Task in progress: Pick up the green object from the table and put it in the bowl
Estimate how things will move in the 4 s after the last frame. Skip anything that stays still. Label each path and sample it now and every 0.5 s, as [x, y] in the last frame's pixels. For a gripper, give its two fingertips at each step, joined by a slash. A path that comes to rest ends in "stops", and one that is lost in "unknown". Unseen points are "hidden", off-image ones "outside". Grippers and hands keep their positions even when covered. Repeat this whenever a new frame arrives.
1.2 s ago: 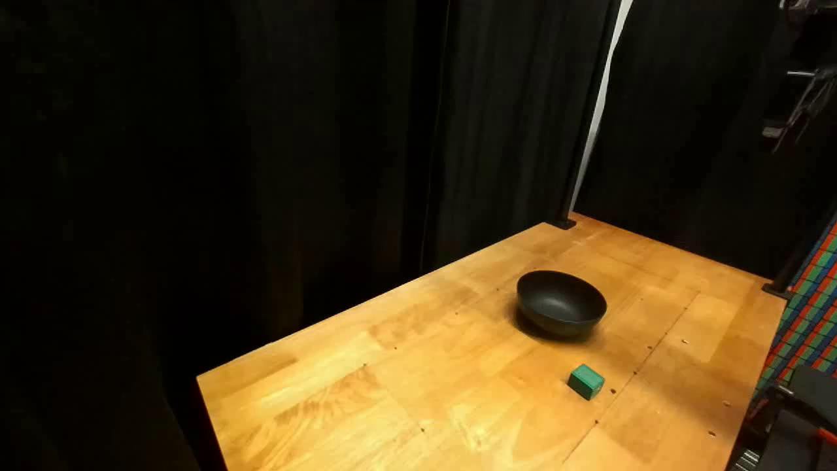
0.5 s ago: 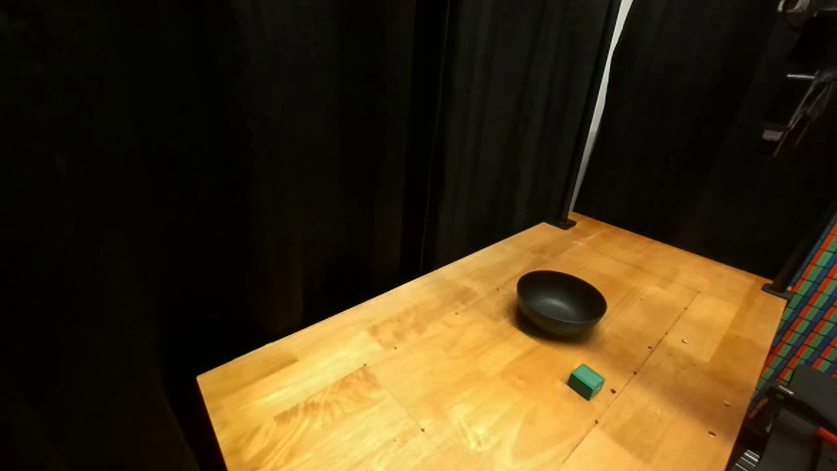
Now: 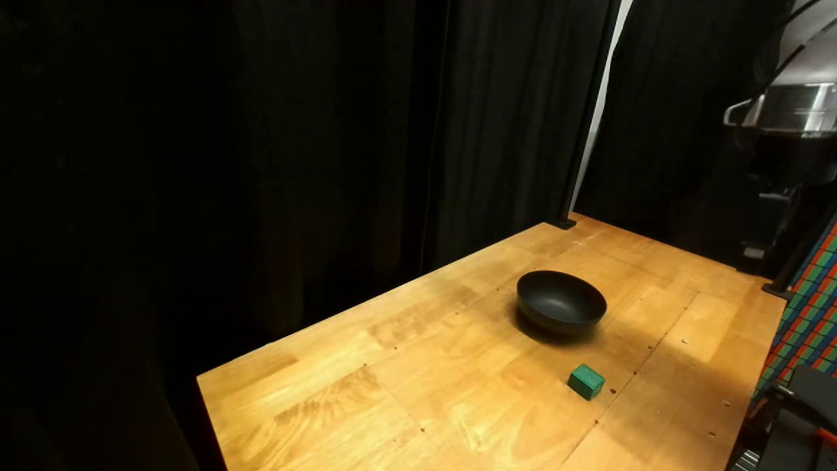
green block: [586, 382] [586, 382] [586, 382] [586, 382] [586, 382] [588, 372] [599, 346] [620, 321] hidden
robot gripper: [745, 272]/[757, 249] [641, 315]/[669, 290] [612, 373]/[643, 345] [599, 411]/[632, 383] [582, 404]/[609, 382] [583, 387]/[597, 372] [594, 359]/[607, 347] [615, 331]/[626, 319] [615, 322]/[625, 311]

